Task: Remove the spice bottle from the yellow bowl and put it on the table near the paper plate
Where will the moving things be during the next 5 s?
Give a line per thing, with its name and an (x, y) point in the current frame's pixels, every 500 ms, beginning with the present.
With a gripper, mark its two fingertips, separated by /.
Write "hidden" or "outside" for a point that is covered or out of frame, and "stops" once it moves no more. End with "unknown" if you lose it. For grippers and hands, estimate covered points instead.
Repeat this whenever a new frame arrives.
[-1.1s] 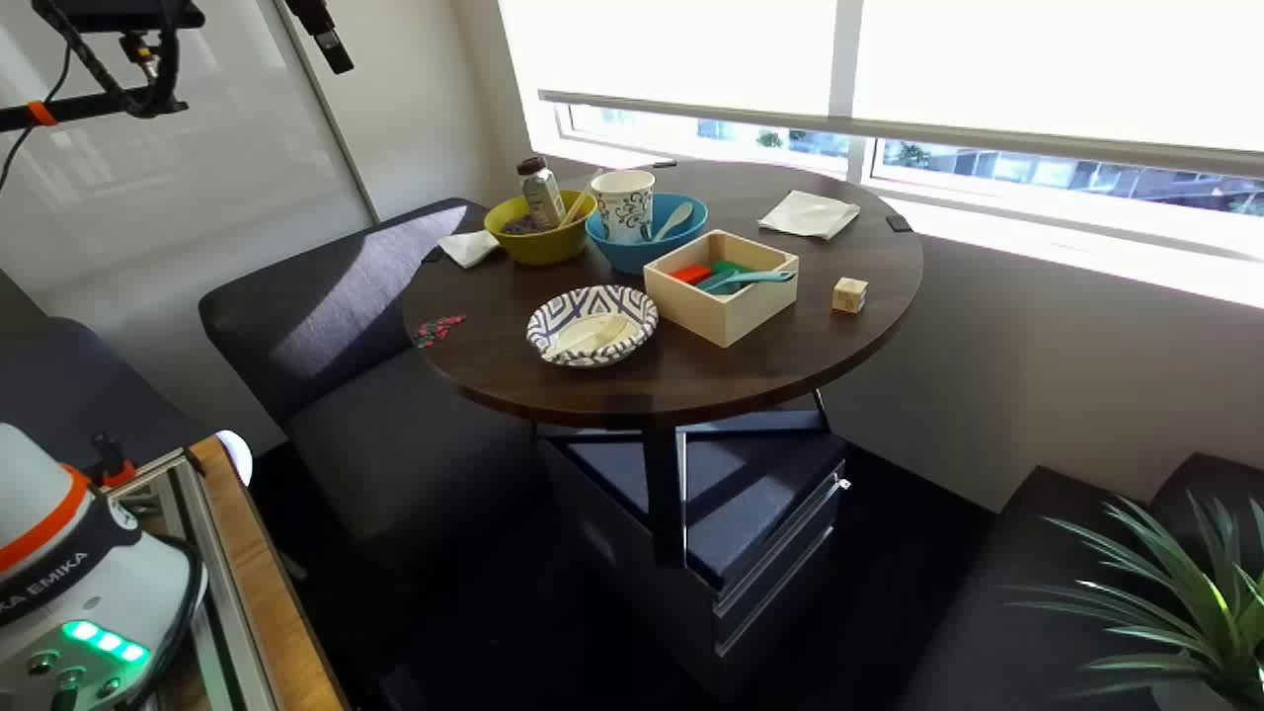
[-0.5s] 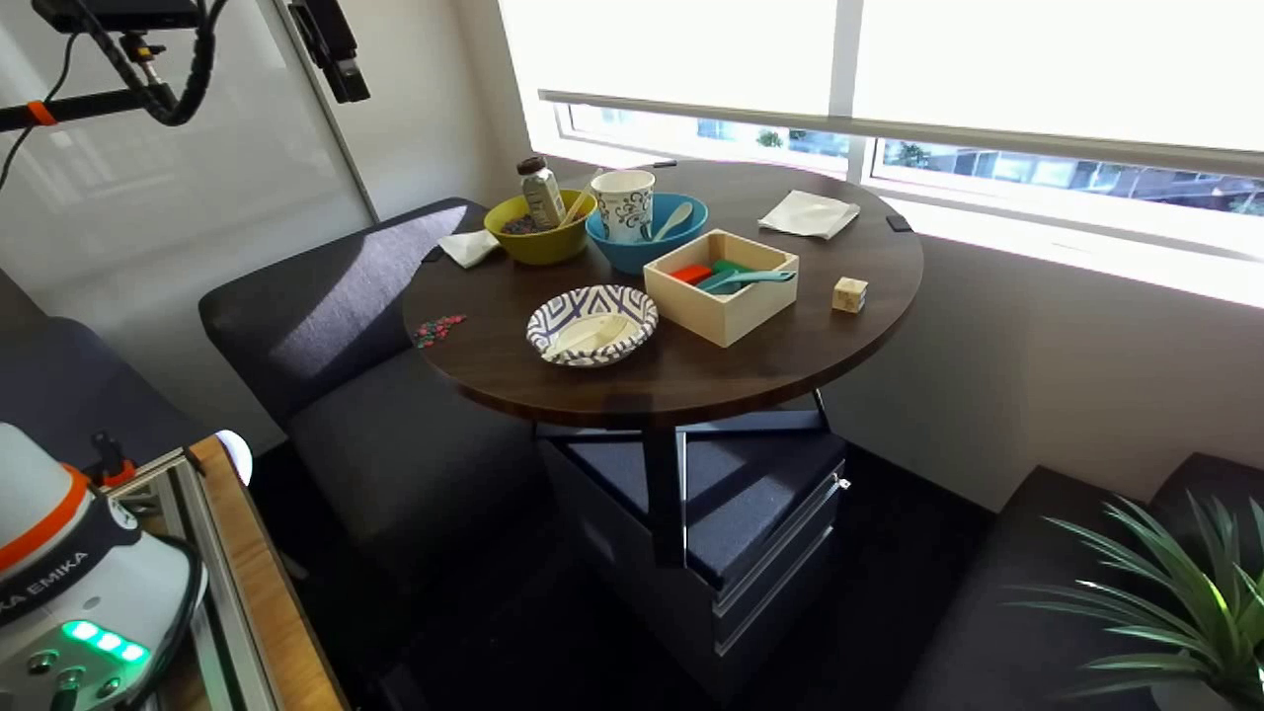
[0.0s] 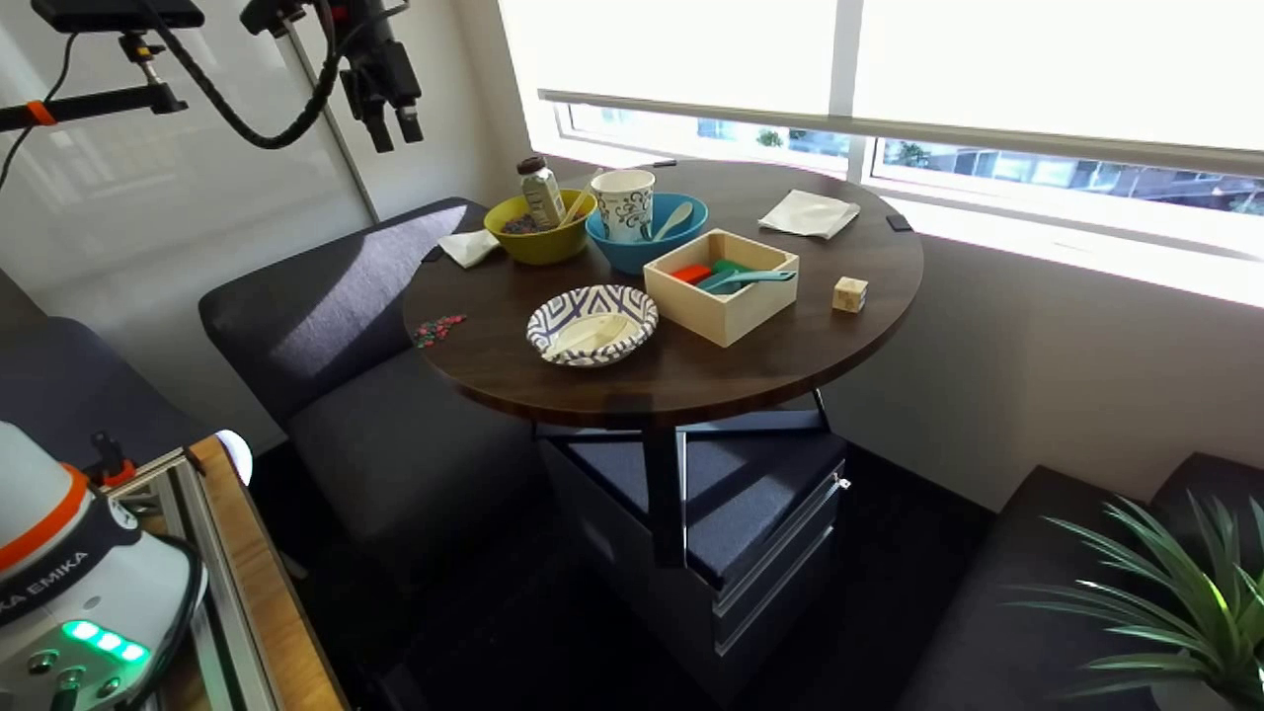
spice bottle with dark cap: (541, 196) (541, 196) (541, 196) (541, 196) (541, 196) (540, 196) (522, 162) (500, 120) (522, 157) (556, 216) (557, 241)
gripper: (417, 141)/(390, 151) (448, 145)/(419, 154) (513, 141)/(472, 154) (547, 164)/(500, 173) (556, 184)/(510, 191) (554, 194)/(523, 198) (541, 164)/(517, 169) (502, 105)/(481, 107) (524, 152)/(509, 143) (558, 230)/(550, 211) (556, 247)/(550, 232)

